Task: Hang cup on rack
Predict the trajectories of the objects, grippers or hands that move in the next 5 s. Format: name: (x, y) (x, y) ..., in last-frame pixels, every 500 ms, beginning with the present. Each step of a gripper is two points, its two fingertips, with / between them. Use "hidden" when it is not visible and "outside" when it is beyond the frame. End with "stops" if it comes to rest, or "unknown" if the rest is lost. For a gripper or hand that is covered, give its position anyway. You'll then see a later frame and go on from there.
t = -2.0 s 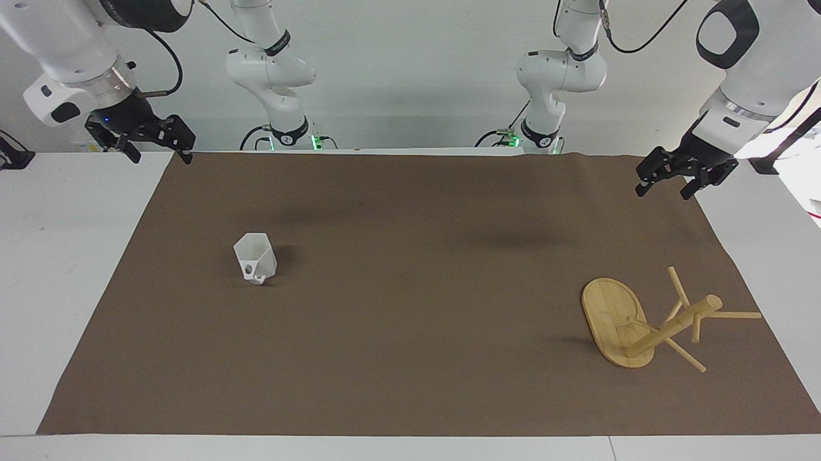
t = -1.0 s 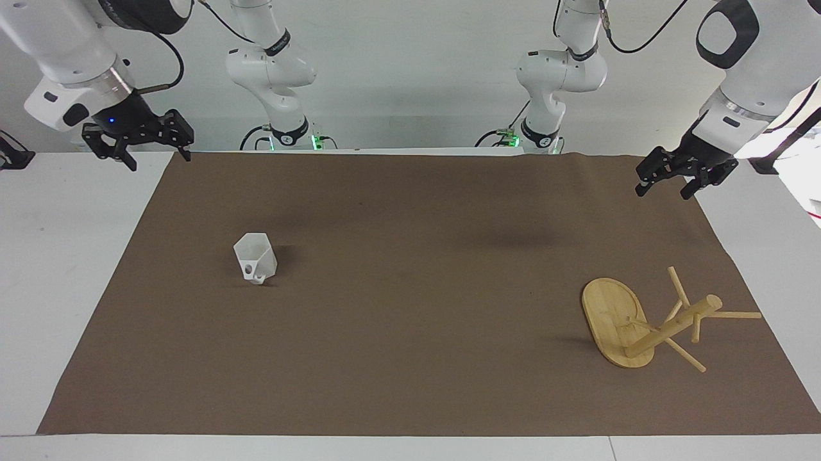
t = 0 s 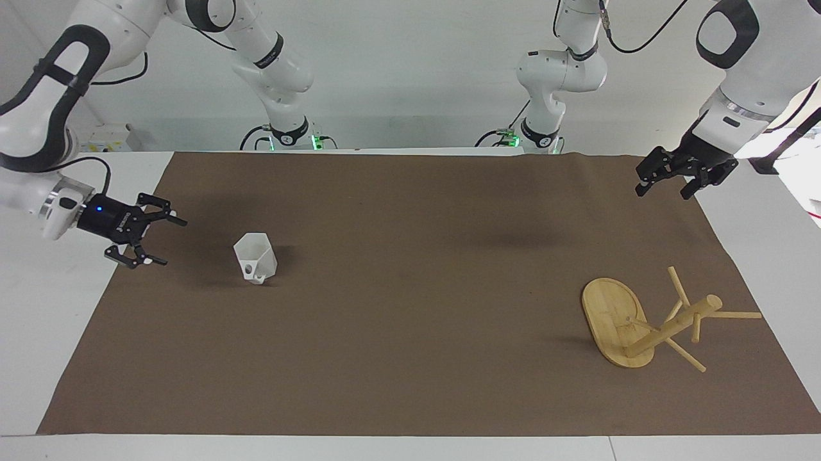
white faceted cup: (255, 257) (255, 257) (255, 257) (255, 257) (255, 257) (255, 257) (258, 258) (274, 258) (344, 255) (437, 249) (462, 244)
robot's left gripper: (642, 192)/(685, 195) (642, 192)/(685, 195) (642, 192)/(685, 195) (642, 192)/(685, 195) (642, 192)/(684, 195) (641, 192)/(683, 194) (641, 192)/(683, 194) (636, 192)/(678, 194) (636, 193)/(678, 196) (585, 198)/(631, 198) (519, 192)/(563, 190)
robot's right gripper: (169, 263)/(187, 227) (201, 273)/(213, 242) (229, 275)/(237, 245) (239, 276)/(246, 245) (250, 277)/(255, 246) (260, 275)/(264, 245) (268, 275)/(270, 245) (276, 274)/(278, 250) (369, 278)/(370, 250) (451, 270)/(453, 242) (468, 265)/(471, 237)

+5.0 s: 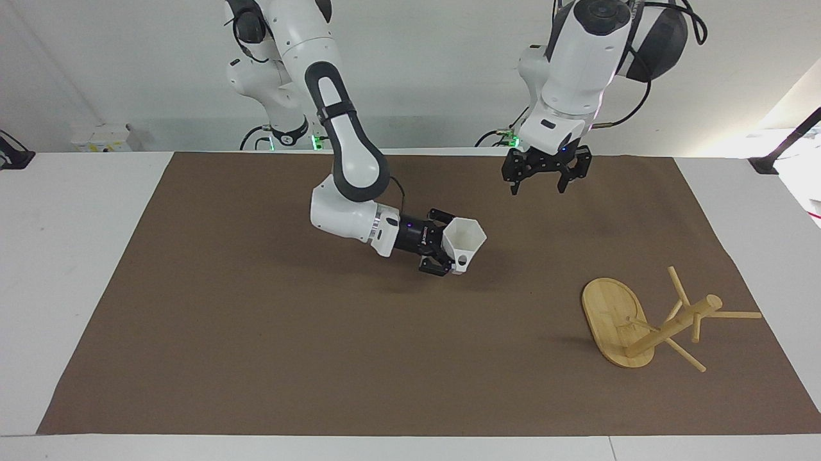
white faceted cup: (463, 243) (466, 243) (466, 243) (466, 243) (466, 246) (481, 268) (518, 301) (547, 301) (566, 301) (595, 308) (607, 314)
robot's left gripper: (516, 193)/(559, 190) (473, 214)/(511, 207) (473, 229)/(508, 222) (474, 235)/(493, 231) (480, 238)/(482, 237) (490, 253)/(491, 253) (538, 296)/(539, 295) (562, 289)/(563, 289) (569, 284)/(569, 284) (602, 291)/(602, 291) (608, 296)/(608, 295)
robot's right gripper: (468, 265)/(471, 238) (470, 265)/(472, 237) (470, 265)/(473, 237) (470, 265)/(473, 237) (469, 267)/(473, 240) (443, 275)/(452, 240) (315, 282)/(330, 248) (197, 284)/(221, 249) (114, 233)/(159, 205) (129, 160)/(180, 150) (141, 143)/(191, 140)

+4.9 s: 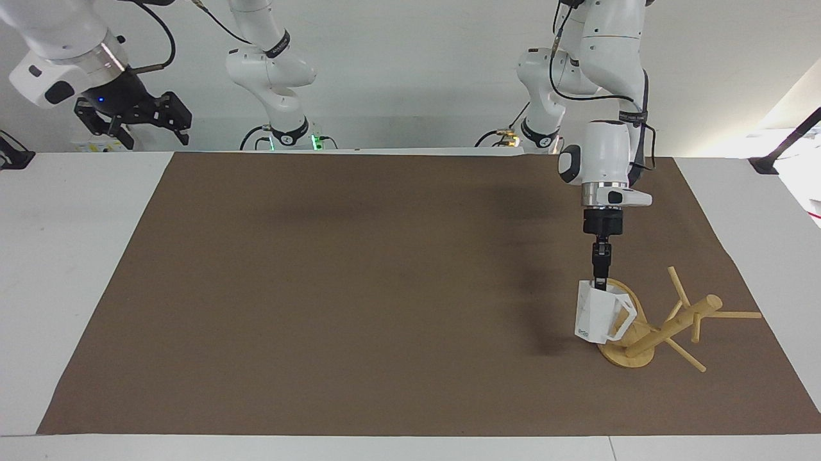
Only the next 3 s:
white faceted cup: (603, 312) (622, 319) (629, 332) stops
robot's left gripper: (603, 296)/(603, 295) (621, 301)/(621, 300) (627, 305)/(627, 300) (617, 283)/(617, 268) (636, 236)/(646, 216) (636, 199)/(670, 187) (643, 178)/(688, 179)

